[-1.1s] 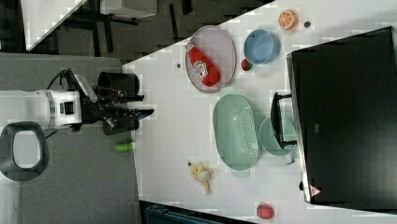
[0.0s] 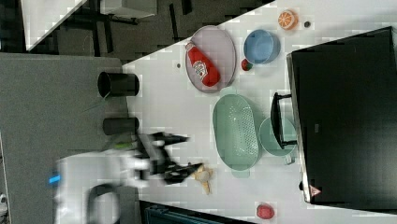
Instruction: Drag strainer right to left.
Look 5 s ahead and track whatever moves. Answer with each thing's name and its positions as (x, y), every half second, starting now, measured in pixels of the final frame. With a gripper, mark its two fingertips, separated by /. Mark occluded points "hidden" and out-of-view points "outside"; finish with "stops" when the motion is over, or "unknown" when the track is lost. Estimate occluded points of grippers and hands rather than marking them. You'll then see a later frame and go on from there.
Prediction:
green oval strainer: (236, 132) (236, 132) (234, 133) (232, 134) (226, 135) (216, 136) (206, 136) (196, 136) (186, 136) (177, 137) (169, 138)
black two-finger gripper: (189, 139)/(203, 164) (226, 127)/(233, 153) (228, 124)/(233, 149) (229, 121)/(234, 145) (225, 120)/(229, 143) (214, 121)/(217, 144) (203, 122)/(206, 144) (191, 122)/(193, 143) (179, 122)/(181, 142) (175, 125)/(176, 144) (171, 126)/(173, 146)

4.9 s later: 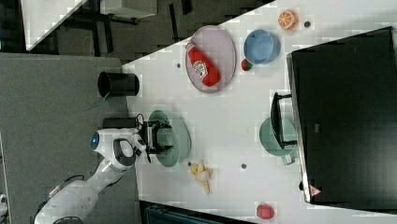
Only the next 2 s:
black two-finger gripper: (172, 127)/(173, 146) (169, 125)/(170, 144) (165, 124)/(166, 143) (147, 122)/(153, 140) (134, 121)/(143, 139)

